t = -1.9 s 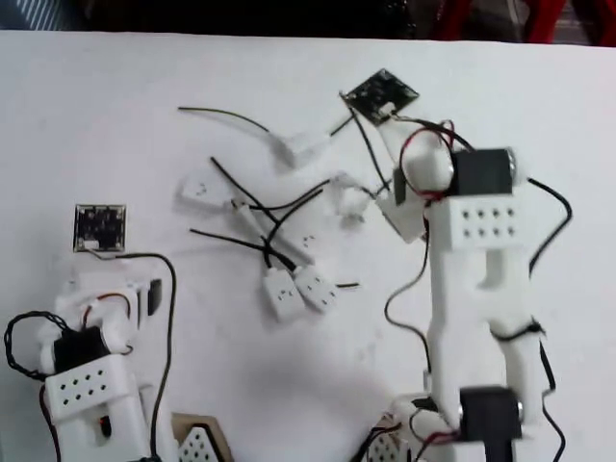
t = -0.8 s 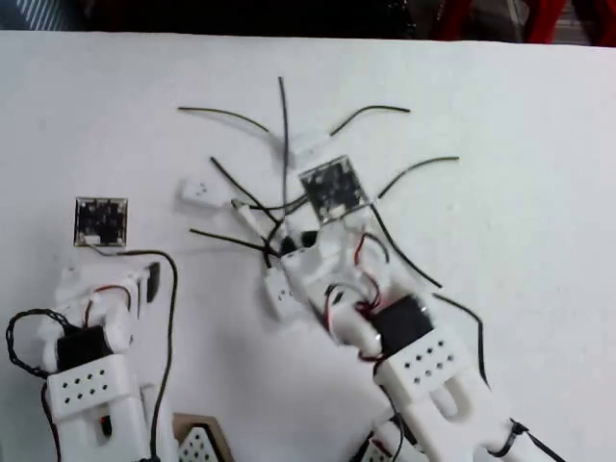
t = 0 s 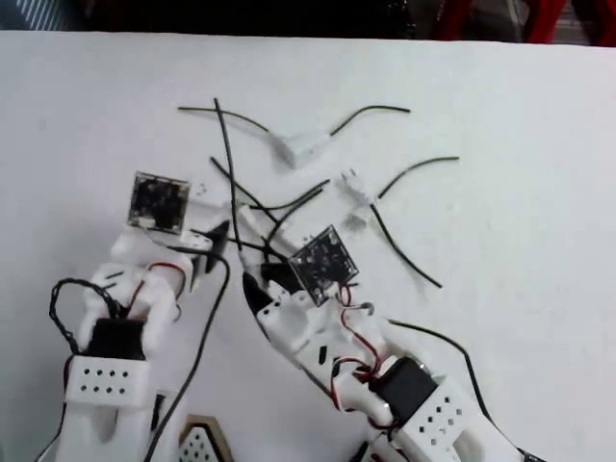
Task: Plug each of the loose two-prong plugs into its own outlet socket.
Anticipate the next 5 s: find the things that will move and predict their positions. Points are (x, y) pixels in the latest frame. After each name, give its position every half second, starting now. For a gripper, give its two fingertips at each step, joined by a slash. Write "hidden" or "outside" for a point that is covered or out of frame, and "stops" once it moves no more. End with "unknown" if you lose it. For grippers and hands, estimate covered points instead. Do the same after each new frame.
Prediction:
white plug with black cord: (252, 270) (256, 272) (255, 274) (264, 271) (316, 241) (368, 210) (420, 179) stops
white socket with black cord: (283, 294) (283, 294) (283, 294) (283, 294) (283, 294) (283, 294) (283, 294) (277, 294) (209, 270) (185, 269) (179, 273)
left gripper: (208, 241)/(228, 222) (241, 244)/(256, 239) (244, 243)/(261, 237) (263, 253)/(277, 247) (267, 262)/(288, 260) (270, 272)/(300, 272) (274, 281)/(311, 284) (266, 294)/(305, 306) (205, 275)/(231, 286) (183, 268)/(201, 276) (173, 284)/(206, 303)
right gripper: (244, 273)/(262, 266) (246, 275)/(265, 266) (246, 279)/(266, 270) (250, 283)/(269, 272) (305, 248)/(324, 245) (361, 214)/(379, 218) (416, 179)/(434, 191) stops

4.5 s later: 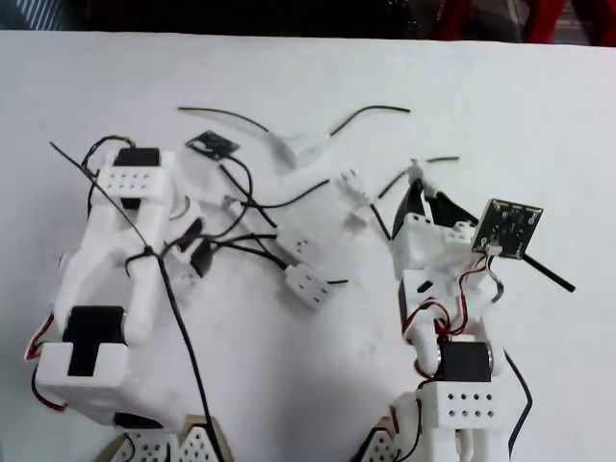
white socket with black cord: (185, 269) (179, 273) (168, 273) (166, 273) (167, 272) (172, 269) (183, 260) (207, 231) (241, 268) (231, 301) (223, 286)
white socket with black cord: (308, 285) (308, 285) (308, 285) (308, 285) (308, 285) (309, 285) (308, 289) (295, 307) (301, 310) stops
white socket with black cord: (297, 244) (297, 244) (297, 244) (297, 244) (297, 244) (299, 243) (305, 244) (329, 253) stops
white plug with black cord: (238, 215) (238, 215) (238, 215) (238, 215) (238, 215) (239, 215) (242, 216) (256, 222) stops
left gripper: (183, 268)/(201, 276) (173, 284)/(206, 303) (168, 279)/(205, 292) (165, 280)/(198, 294) (166, 277)/(197, 289) (170, 275)/(195, 285) (180, 271)/(196, 281) (208, 252)/(221, 264) (236, 277)/(247, 290) (231, 291)/(257, 305) (205, 278)/(230, 286)

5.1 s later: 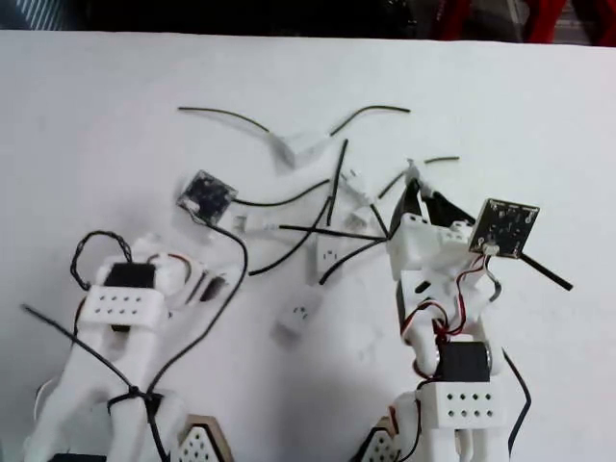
white plug with black cord: (417, 179) (413, 180) (409, 181) (408, 181) (396, 187) (335, 220) (274, 254) (237, 267) hidden hidden hidden
white socket with black cord: (221, 283) (221, 282) (220, 281) (220, 269) (229, 265) (229, 267) (229, 267) (229, 268) (229, 270) (230, 272) (232, 274)
left gripper: (199, 275)/(224, 282) (201, 281)/(226, 292) (202, 286)/(228, 302) (208, 277)/(234, 292) (211, 274)/(248, 290) (172, 262)/(206, 272) (146, 276)/(178, 276) (137, 279)/(168, 276) stops
right gripper: (413, 179)/(431, 192) (409, 180)/(428, 192) (405, 181)/(424, 192) (404, 181)/(423, 193) (392, 187)/(411, 197) (328, 221)/(348, 224) (267, 257)/(285, 253) (231, 271)/(247, 263) (229, 274)/(245, 264) stops

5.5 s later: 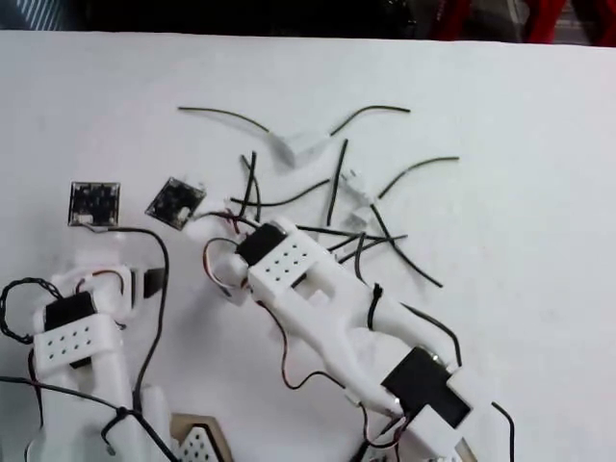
white socket with black cord: (234, 276) (247, 246) (260, 216) (310, 178) (340, 160) (341, 158) stops
right gripper: (231, 280)/(246, 270) (242, 249)/(258, 239) (253, 218)/(270, 208) (301, 178)/(317, 170) (330, 160)/(347, 154) (332, 161)/(350, 155) (333, 162)/(352, 156) (336, 168)/(364, 162) (337, 200)/(370, 193) (346, 208)/(376, 200) (350, 212)/(379, 206)

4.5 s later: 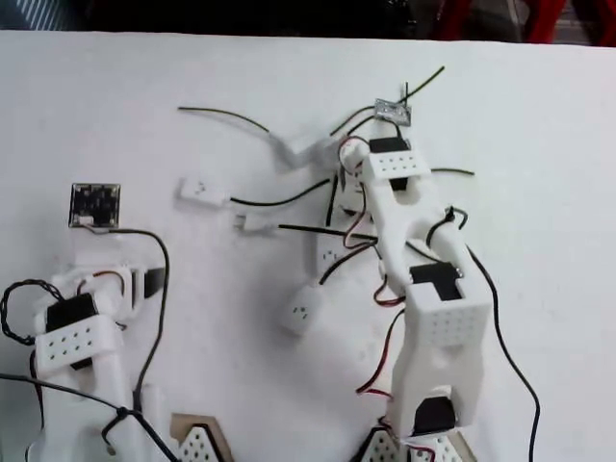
white plug with black cord: hidden hidden hidden hidden hidden (335, 290) (340, 292) (344, 290) (347, 278) stops
white plug with black cord: (358, 216) hidden hidden hidden hidden (372, 306) (376, 304) (373, 301) (372, 293) (372, 284) (372, 282)
right gripper: (346, 208)/(376, 200) (350, 212)/(379, 206) (353, 216)/(381, 212) (356, 228)/(383, 225) (357, 270)/(381, 263) (356, 298)/(379, 289) (363, 303)/(384, 291) (362, 299)/(383, 289) (358, 291)/(381, 282) (354, 272)/(379, 265) (348, 260)/(375, 255)

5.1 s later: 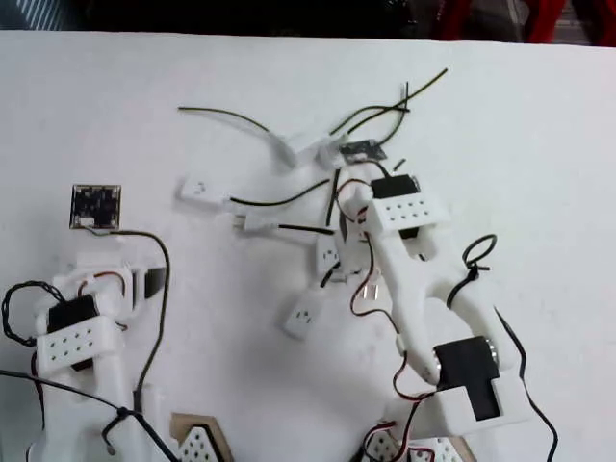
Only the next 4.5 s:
white plug with black cord: (347, 274) (357, 296) (372, 328) stops
white plug with black cord: (372, 282) (376, 287) (382, 294) (381, 294) (380, 295) (378, 296) (378, 299) (378, 301) stops
right gripper: (346, 258)/(374, 254) (353, 272)/(380, 268) (363, 283)/(388, 278) (360, 281)/(385, 276) (356, 285)/(381, 278) (351, 289)/(376, 281) (355, 290)/(380, 283) (359, 291)/(383, 284) (356, 293)/(380, 287) (353, 296)/(377, 289)

